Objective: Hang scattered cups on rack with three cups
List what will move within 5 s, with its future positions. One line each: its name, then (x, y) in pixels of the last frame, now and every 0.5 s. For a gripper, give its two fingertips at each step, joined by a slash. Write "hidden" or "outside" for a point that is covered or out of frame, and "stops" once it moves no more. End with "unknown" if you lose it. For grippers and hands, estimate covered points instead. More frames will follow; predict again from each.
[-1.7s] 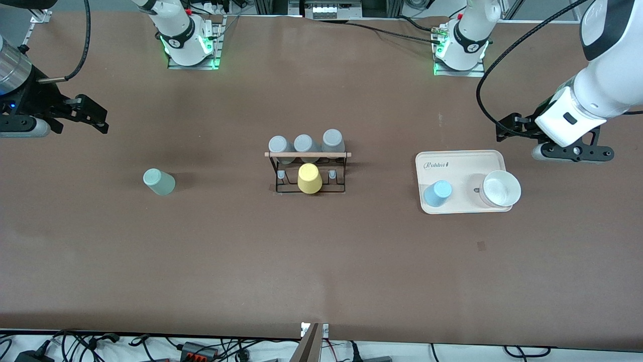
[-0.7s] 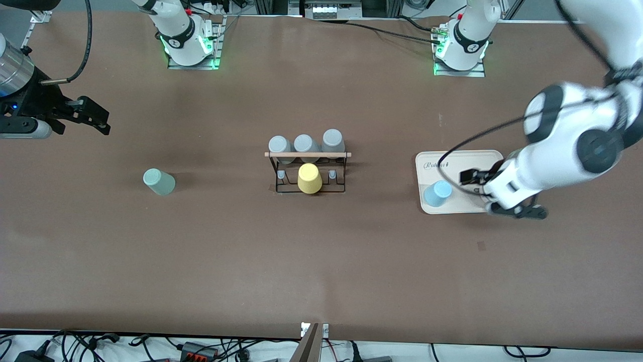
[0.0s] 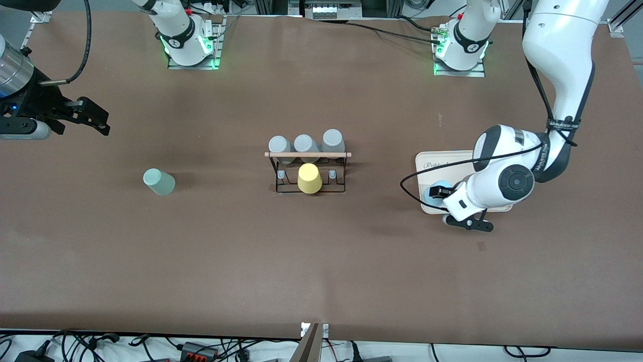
light blue cup: (437, 194) (437, 194) (434, 194) (408, 185) (364, 172) (340, 170) (337, 175) (334, 178) stops
robot's left gripper: (434, 196)/(462, 201) (430, 189)/(457, 194) (432, 190)/(450, 194) (404, 180)/(424, 181) (360, 167)/(378, 163) (335, 172)/(354, 167) (331, 172)/(350, 169) (328, 174)/(346, 172) (327, 174)/(346, 172) (367, 186)/(396, 178) (460, 174)/(493, 163)
robot's right gripper: (65, 131)/(106, 132) (65, 131)/(106, 132) (65, 131)/(106, 132) (64, 131)/(106, 132) (64, 131)/(105, 132) (62, 131)/(103, 132) (90, 151)/(127, 152) (111, 174)/(143, 175) (130, 178)/(158, 177) (135, 177)/(162, 176) (141, 178)/(159, 177)

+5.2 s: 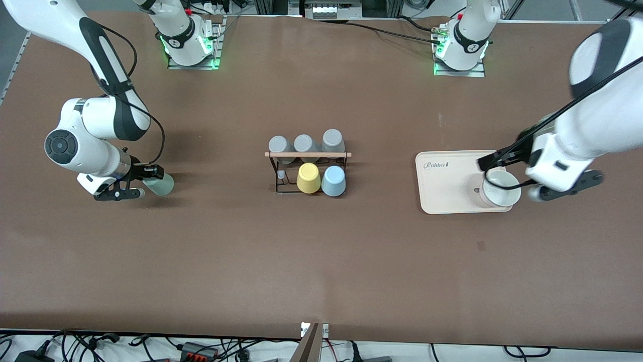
pale green cup: (158, 182) (172, 185) (204, 185) (254, 181) (277, 178) (283, 178) stops
robot's left gripper: (478, 166)/(513, 155) (507, 161)/(543, 151) (510, 149)/(548, 142) stops
robot's right gripper: (142, 178)/(159, 177) (143, 180)/(162, 178) (186, 174)/(206, 174) (240, 172)/(261, 175) (264, 165)/(284, 170) (268, 168)/(287, 172) (270, 168)/(289, 173) (257, 173)/(286, 180) (179, 181)/(212, 189) (66, 162)/(103, 167) (63, 127)/(103, 131)

